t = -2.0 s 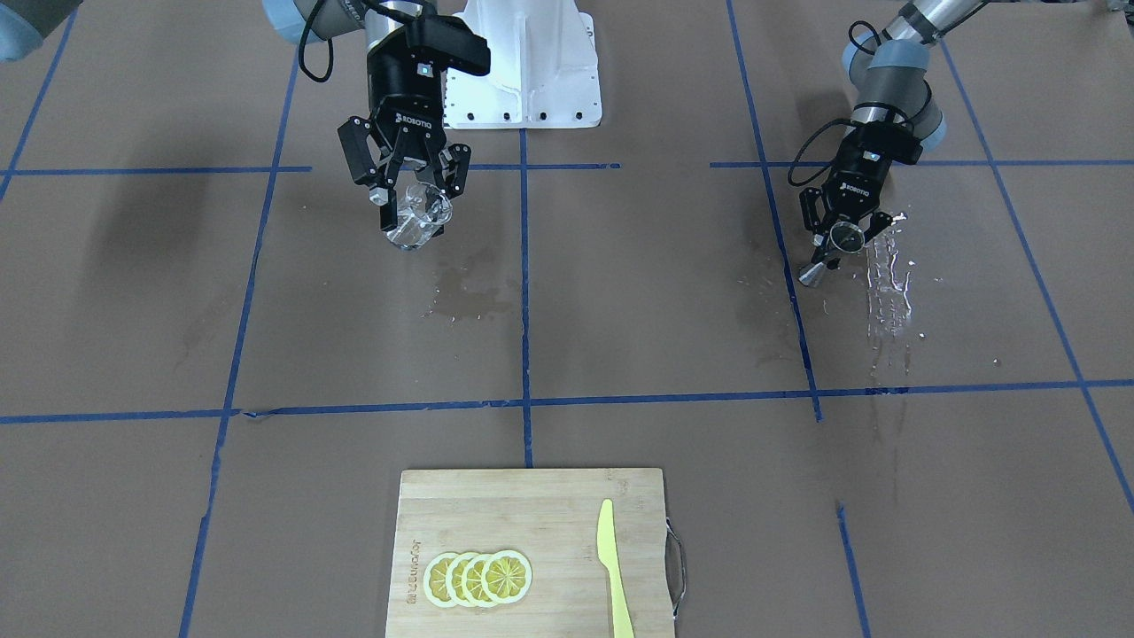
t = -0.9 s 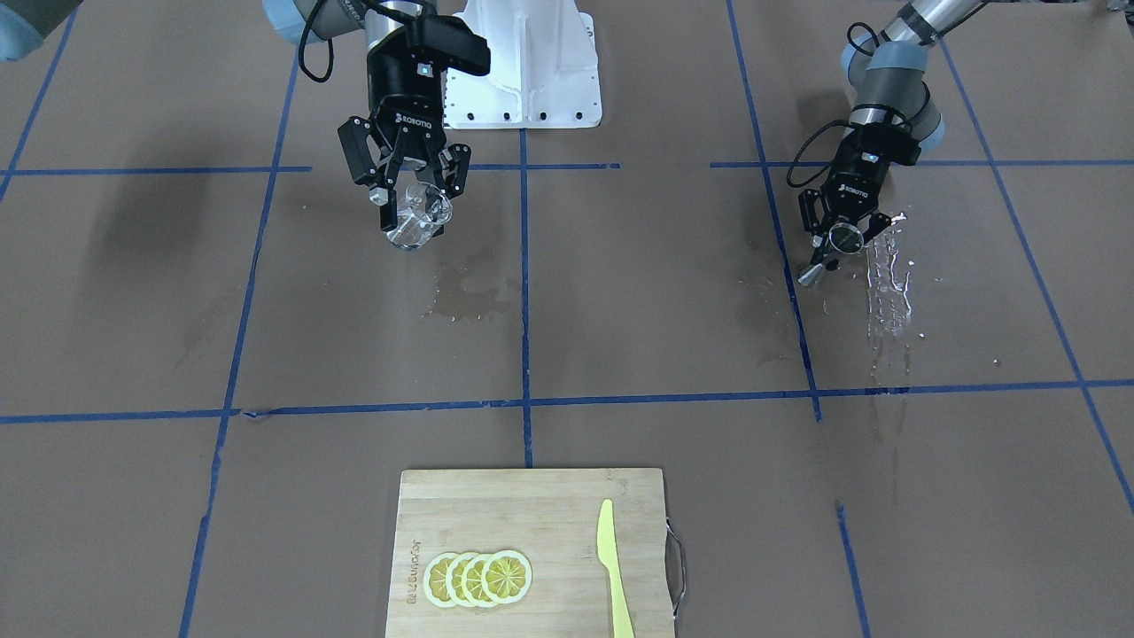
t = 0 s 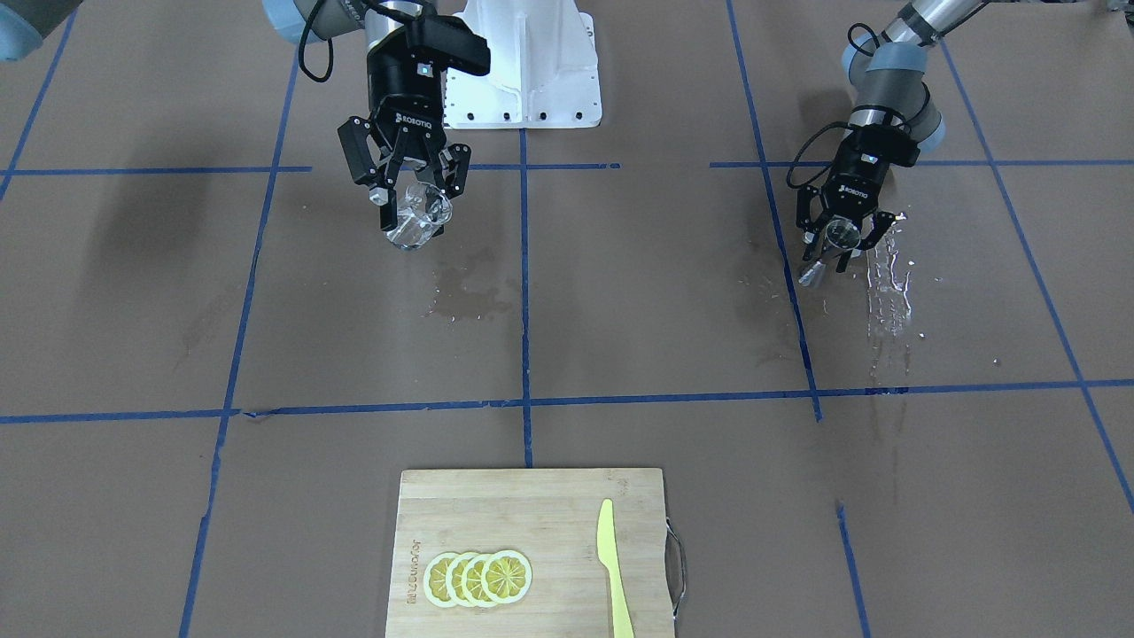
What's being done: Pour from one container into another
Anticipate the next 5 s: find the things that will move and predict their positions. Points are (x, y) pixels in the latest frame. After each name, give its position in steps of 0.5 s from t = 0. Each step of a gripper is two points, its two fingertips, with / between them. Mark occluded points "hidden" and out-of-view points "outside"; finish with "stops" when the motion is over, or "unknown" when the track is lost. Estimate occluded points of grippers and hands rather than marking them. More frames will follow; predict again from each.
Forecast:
robot's left gripper: (837, 273)/(807, 263) (843, 272)/(802, 257) (857, 265)/(799, 245) (864, 253)/(804, 232) (867, 239)/(805, 216) (889, 248)/(821, 219) (995, 294)/(917, 265) outside/(1058, 297) outside outside outside

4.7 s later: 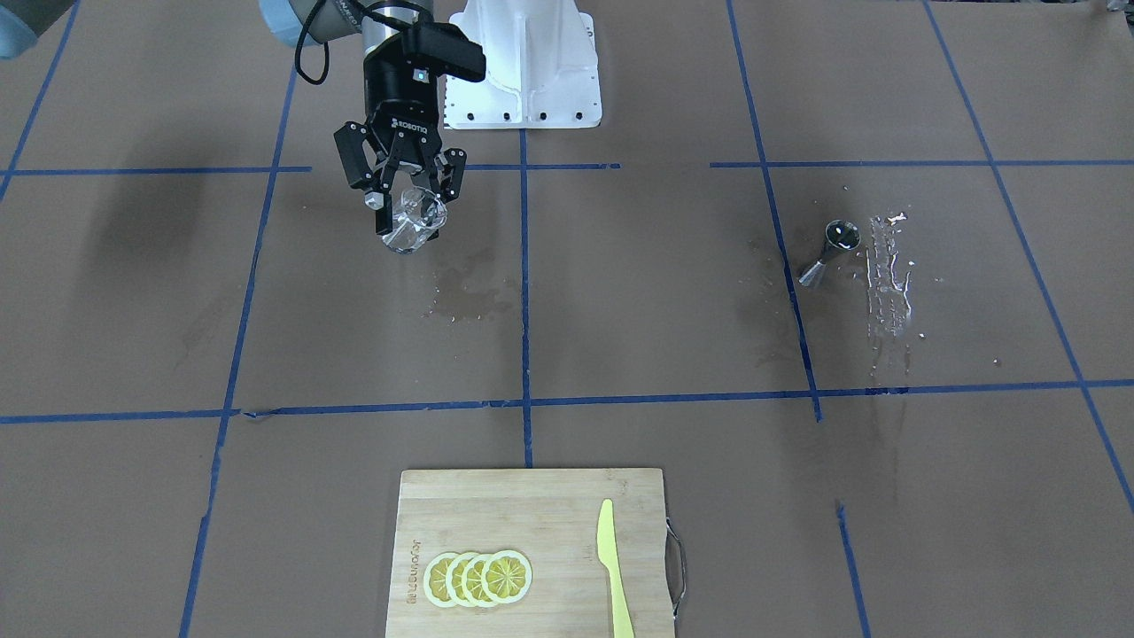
clear glass cup: (413, 220) (408, 222) (403, 224) (375, 230) (314, 242) (254, 254) (226, 260) (223, 262) (222, 265) stops
robot's right gripper: (430, 250)/(389, 246) (430, 250)/(388, 246) (425, 252)/(382, 249) (415, 256)/(372, 255) (353, 263)/(308, 265) (277, 273)/(235, 276) (243, 280)/(205, 280) (242, 279)/(207, 279) (240, 284)/(206, 284) (240, 286)/(207, 285) (249, 287)/(215, 287)

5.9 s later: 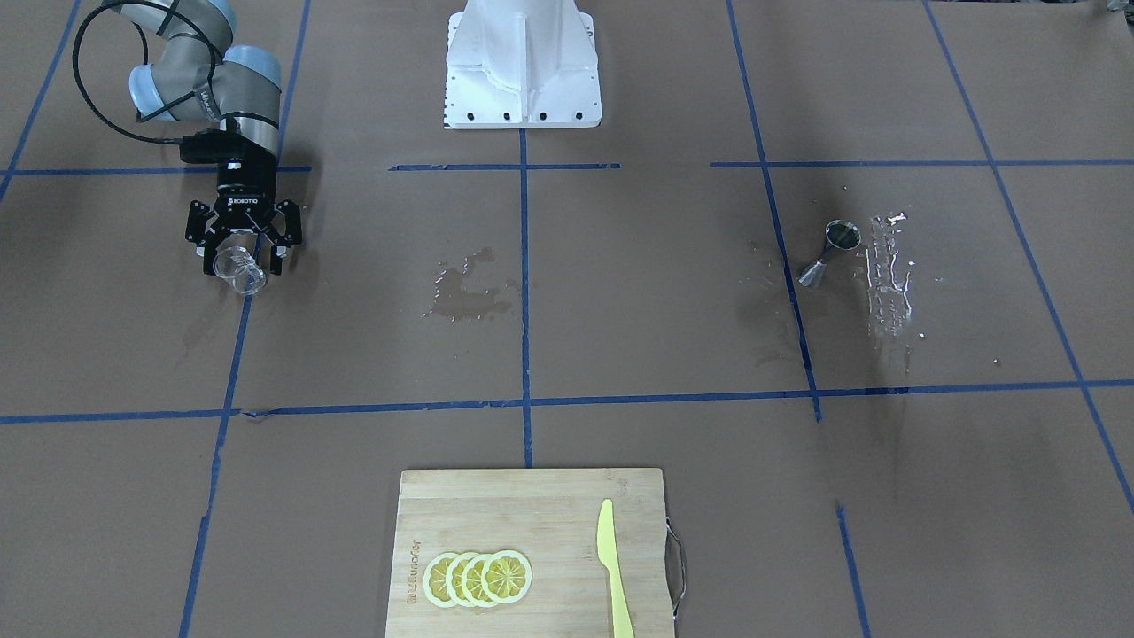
robot's right gripper: (274, 281)/(213, 280) (267, 263)/(201, 264) (257, 255)/(186, 256) (198, 310)/(120, 310) (55, 343)/outside outside outside outside outside outside outside

